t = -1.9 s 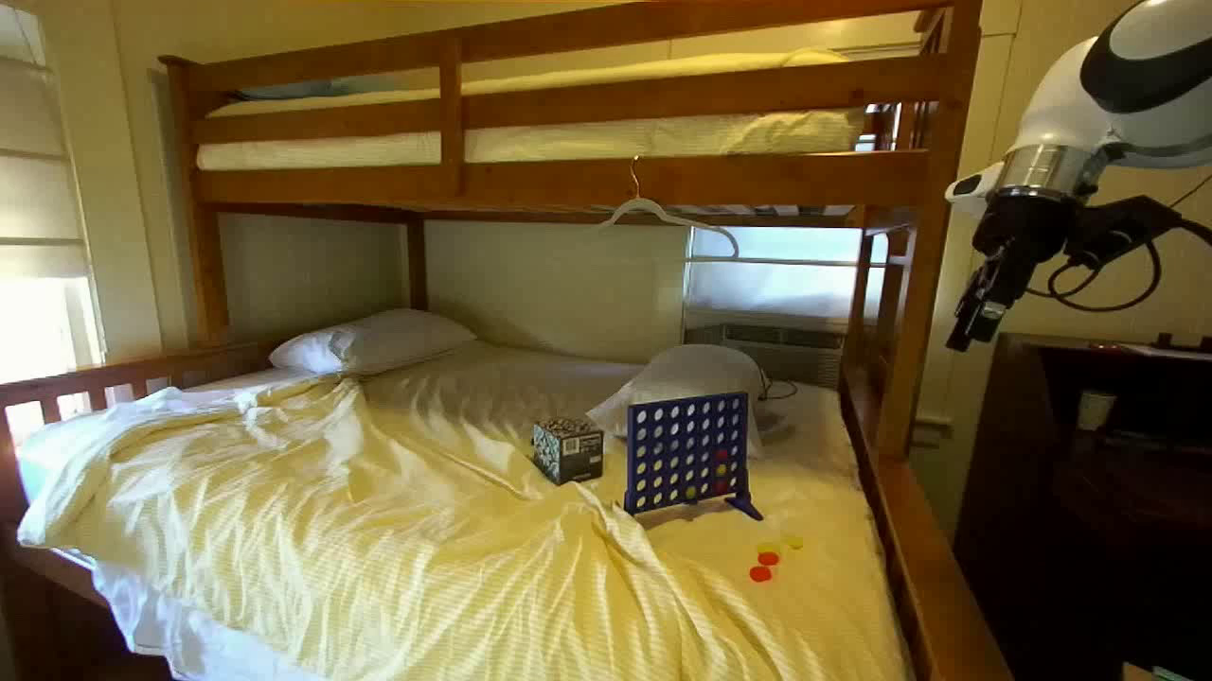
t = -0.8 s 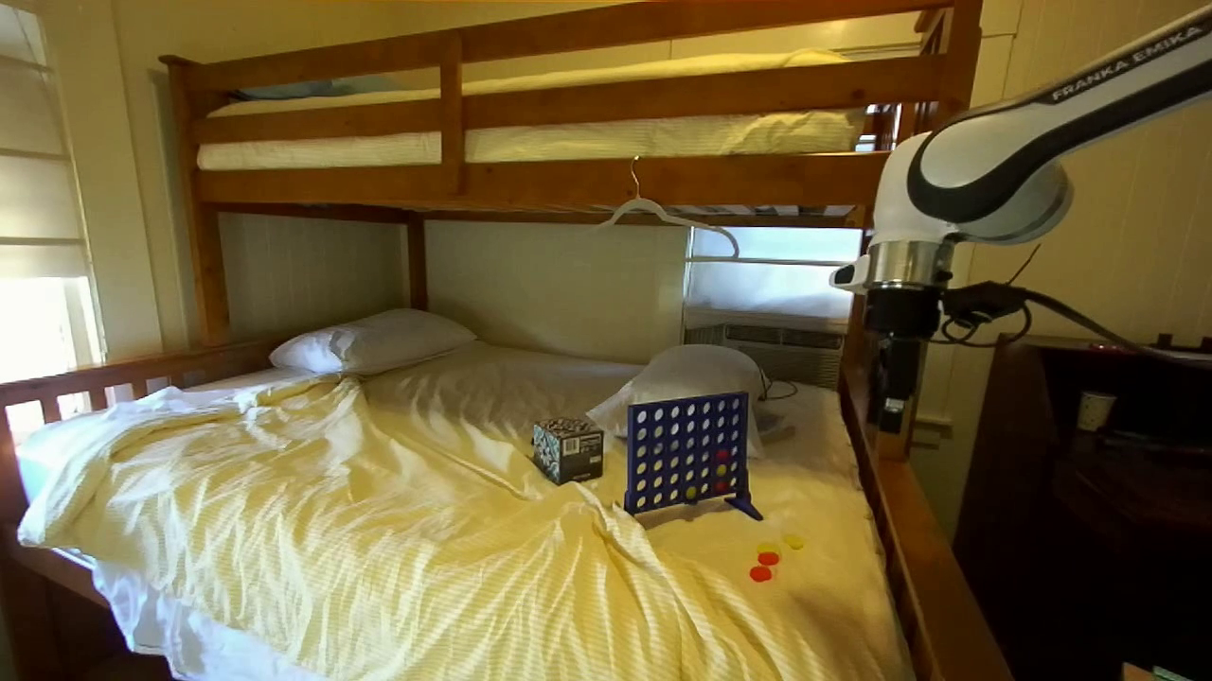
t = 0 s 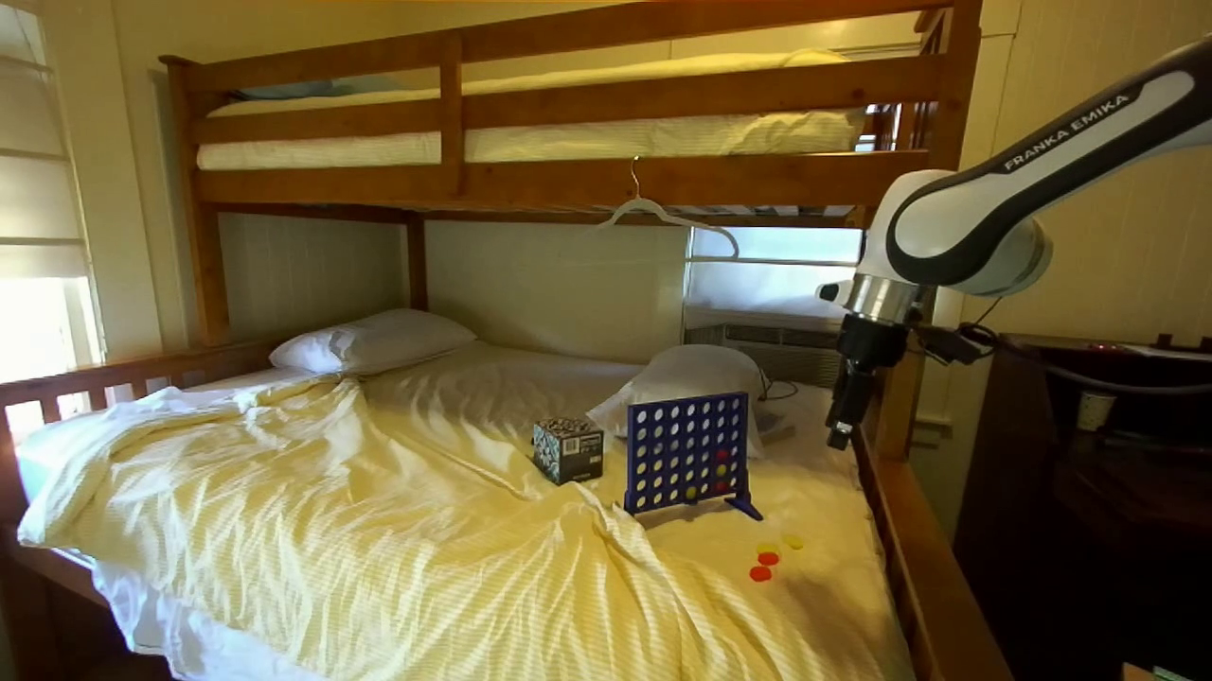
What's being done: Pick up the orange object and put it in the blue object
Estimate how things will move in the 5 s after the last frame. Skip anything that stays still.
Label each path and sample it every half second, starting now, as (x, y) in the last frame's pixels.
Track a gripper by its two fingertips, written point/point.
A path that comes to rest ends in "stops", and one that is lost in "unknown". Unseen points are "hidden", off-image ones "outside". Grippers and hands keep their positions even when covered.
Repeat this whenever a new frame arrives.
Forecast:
gripper: (832, 427)/(834, 446) (832, 427)/(834, 446) (833, 430)/(833, 448) (837, 457)/(832, 471) (835, 484)/(827, 500) (823, 505)/(813, 524) (803, 509)/(791, 531) (799, 520)/(788, 543) (782, 545)/(771, 571) (772, 553)/(761, 579) (758, 559)/(748, 581)

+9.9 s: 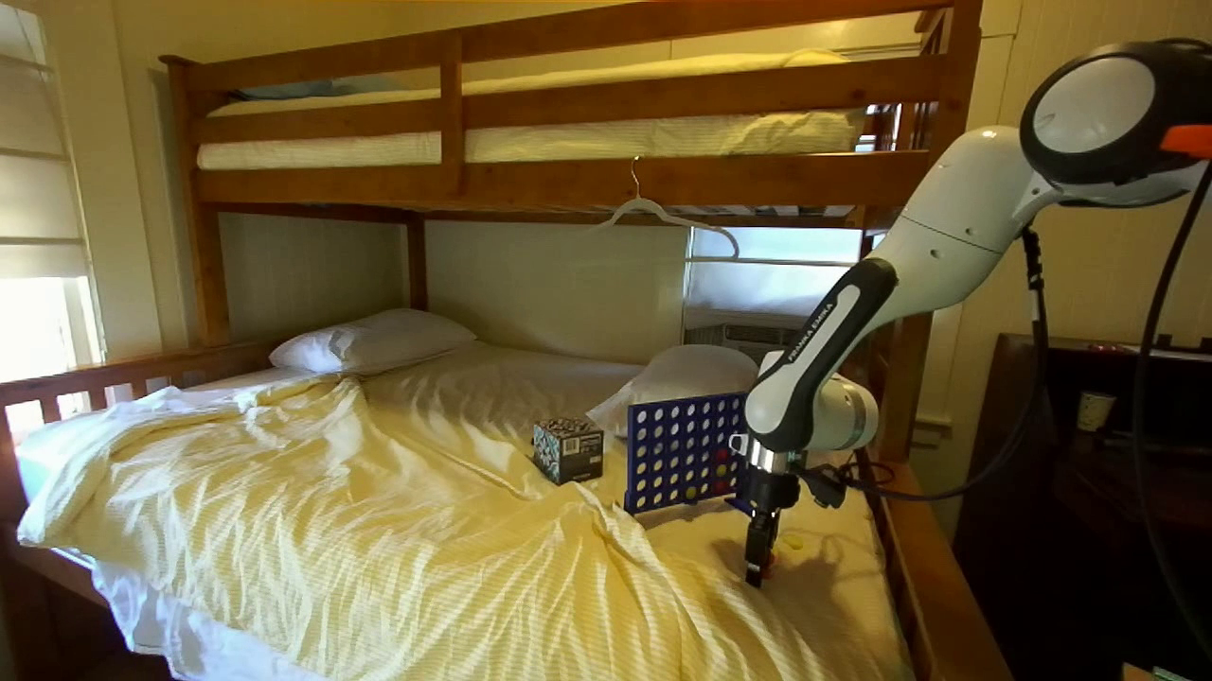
orange-red game disc: (759, 571) (758, 573) (755, 572) (753, 572) (749, 564) (744, 550) (743, 520) (748, 468) (755, 432) (759, 426) (761, 421)
gripper: (761, 570)/(754, 584) (761, 569)/(753, 584) (759, 569)/(752, 583) (756, 567)/(749, 582) (753, 572)/(749, 580) (751, 568)/(746, 576) (740, 511)/(733, 520) (731, 445)/(723, 454) (753, 425)/(743, 433) (764, 415)/(754, 422) (763, 415)/(753, 421)

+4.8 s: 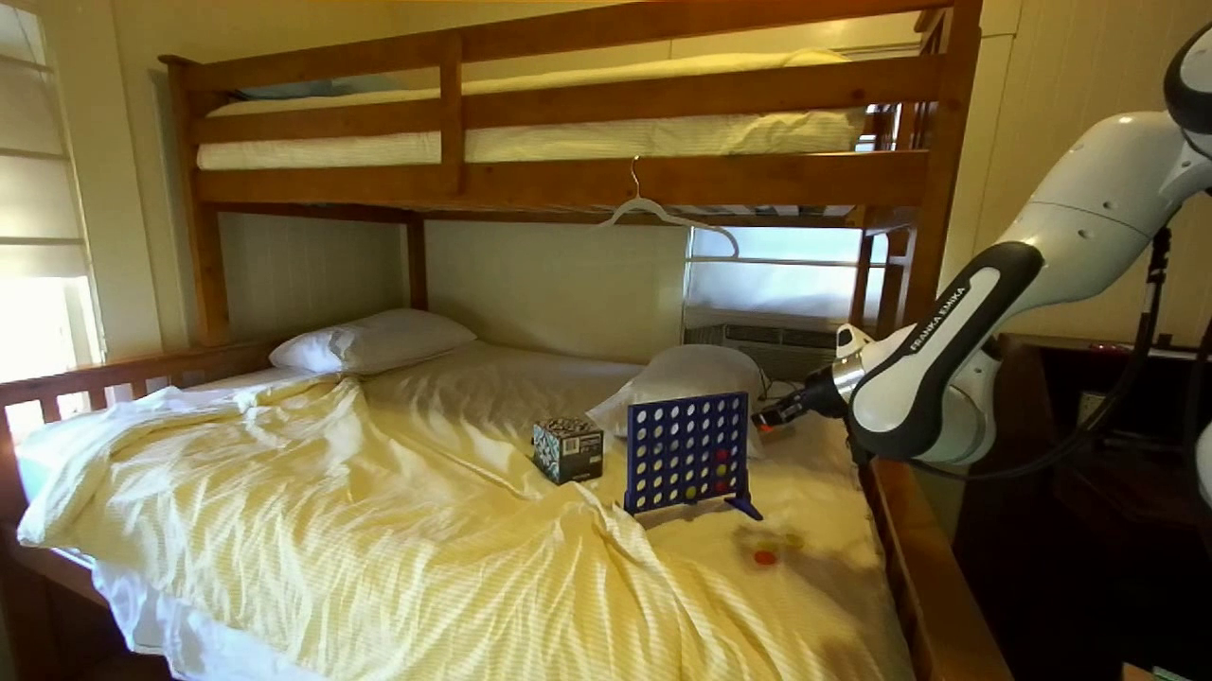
orange-red game disc: (761, 424) (761, 416) (761, 409) (756, 399) (751, 390) (745, 385) (739, 381) (732, 377) (729, 378) stops
gripper: (763, 415)/(753, 421) (764, 416)/(754, 422) (764, 404)/(752, 411) (762, 391)/(751, 397) (757, 384)/(746, 389) (746, 373)/(734, 378) (739, 369)/(727, 374) (736, 371)/(724, 376) (733, 374)/(721, 379) stops

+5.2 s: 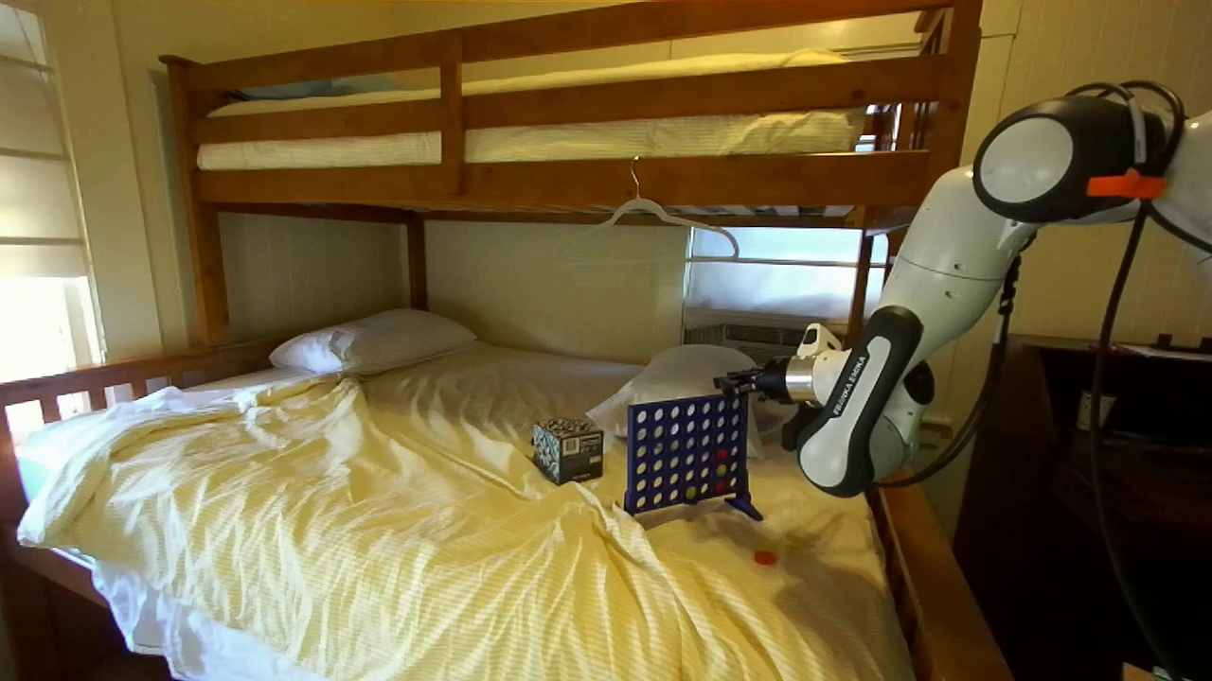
orange-red game disc: (722, 384) (720, 386) (718, 387) (717, 389) (716, 391) (715, 393) (718, 427) (721, 439) stops
gripper: (726, 378)/(715, 383) (725, 379)/(713, 384) (722, 381)/(711, 386) (721, 382)/(709, 387) (720, 385)/(708, 390) (720, 385)/(708, 390) (733, 382)/(706, 393) (739, 380)/(706, 393) (738, 375)/(706, 387) (751, 376)/(721, 389) (780, 397)/(750, 407)

